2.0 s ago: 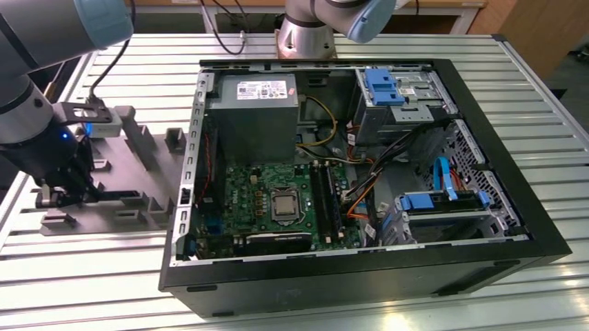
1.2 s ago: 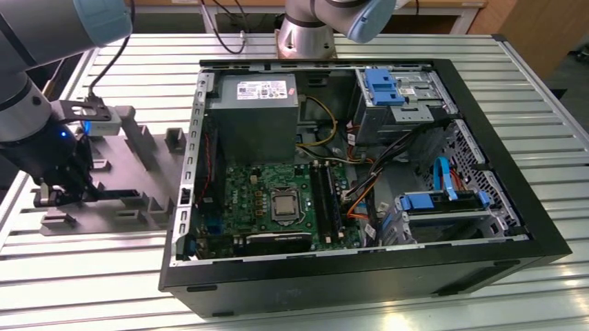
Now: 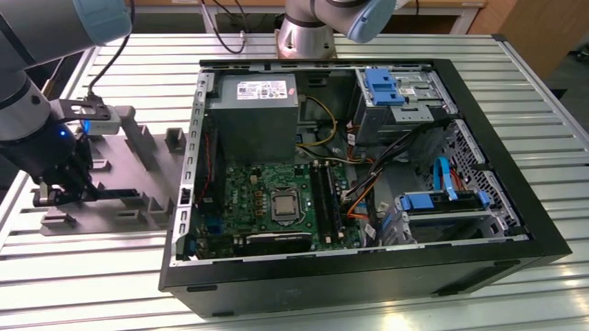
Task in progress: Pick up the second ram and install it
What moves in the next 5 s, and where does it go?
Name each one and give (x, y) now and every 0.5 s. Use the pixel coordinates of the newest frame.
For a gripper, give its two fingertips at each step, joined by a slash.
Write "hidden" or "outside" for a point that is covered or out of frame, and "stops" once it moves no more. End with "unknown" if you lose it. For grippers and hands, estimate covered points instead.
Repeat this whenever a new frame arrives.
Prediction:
RAM stick: (97, 195) (96, 194) (95, 194) (95, 193) (93, 192) (92, 190) (90, 188) (88, 186) (86, 184) (85, 182) (82, 179)
gripper: (95, 199)/(95, 201) (95, 198)/(94, 201) (94, 198)/(94, 200) (94, 197)/(93, 199) (92, 196)/(92, 198) (91, 195)/(90, 197) (90, 193)/(89, 195) (87, 191)/(86, 193) (85, 188)/(84, 191) (83, 186)/(82, 189) (80, 184)/(79, 186)

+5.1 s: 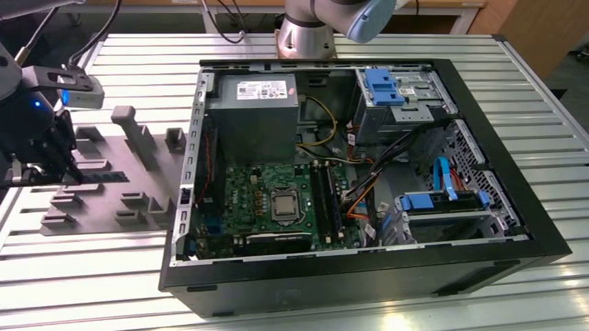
RAM stick: (82, 178) (79, 175) (76, 172) (74, 169) (71, 167) (68, 164) stops
gripper: (80, 183)/(79, 186) (77, 181)/(76, 183) (74, 178)/(73, 180) (72, 175)/(71, 178) (69, 173)/(68, 175) (67, 170)/(66, 173) stops

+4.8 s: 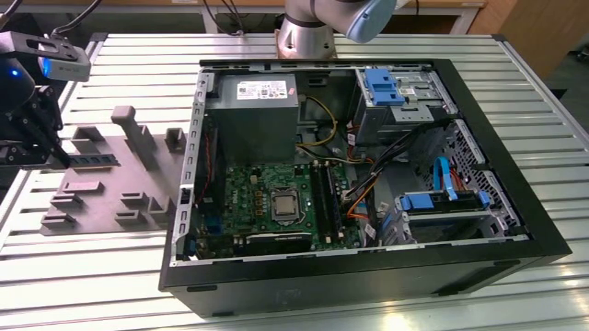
RAM stick: (67, 162) (64, 159) (57, 152) (49, 143) (40, 134) (28, 122) (16, 110) (14, 105) (11, 100) (8, 95) (8, 91)
gripper: (67, 168)/(66, 170) (65, 166)/(63, 168) (59, 160)/(58, 162) (50, 151)/(49, 154) (41, 141)/(39, 144) (30, 131)/(29, 133) (19, 119)/(17, 121) (6, 106)/(4, 109) (3, 103)/(1, 106) (6, 103)/(4, 105) (15, 103)/(13, 105)

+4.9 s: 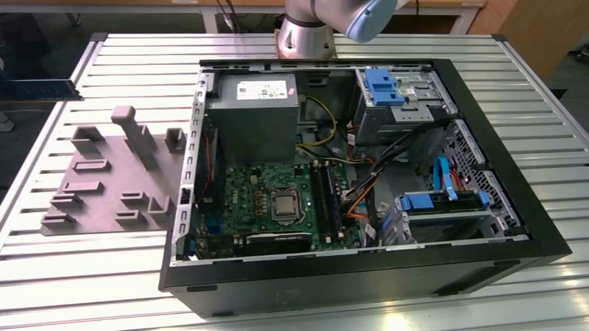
RAM stick: (6, 91) (15, 90) (24, 90) (32, 90) (40, 90) (47, 90) (54, 90) (61, 90) (67, 90) (74, 90) (78, 90)
gripper: (13, 103)/(11, 105) (22, 102)/(20, 105) (30, 102)/(28, 105) (37, 102)/(36, 105) (44, 102)/(43, 104) (51, 102)/(49, 104) (58, 101)/(56, 104) (66, 101)/(64, 104) (71, 101)/(70, 104) (76, 101)/(75, 103) (80, 101)/(79, 103)

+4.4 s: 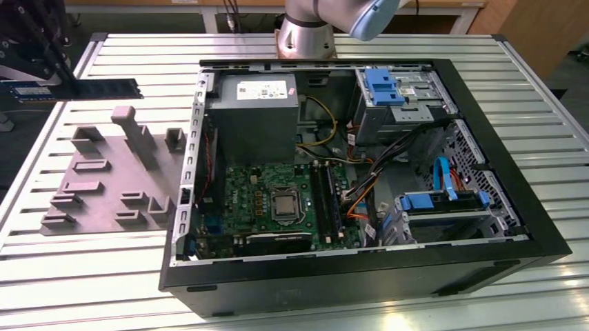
RAM stick: (73, 90) (77, 90) (82, 90) (86, 90) (91, 90) (96, 90) (101, 89) (105, 89) (110, 89) (114, 89) (118, 88)
gripper: (75, 101)/(74, 104) (79, 101)/(78, 103) (84, 101)/(82, 103) (89, 100)/(88, 103) (94, 100)/(92, 103) (98, 100)/(97, 103) (102, 100)/(101, 103) (107, 100)/(105, 103) (111, 100)/(110, 102) (115, 100)/(114, 102) (119, 100)/(118, 102)

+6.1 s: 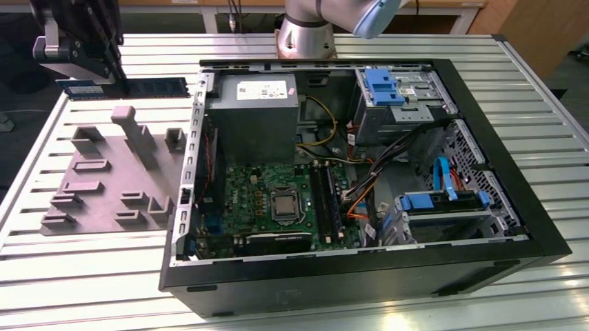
RAM stick: (123, 88) (125, 88) (129, 88) (136, 88) (144, 88) (159, 88) (171, 88) (184, 88) (195, 88) (207, 87) (214, 87)
gripper: (123, 100)/(122, 102) (124, 100)/(123, 102) (128, 99)/(127, 102) (134, 99)/(134, 102) (143, 99)/(142, 102) (156, 99)/(156, 101) (170, 99)/(169, 101) (182, 98)/(182, 101) (193, 98)/(192, 101) (203, 98)/(203, 100) (213, 98)/(213, 100)

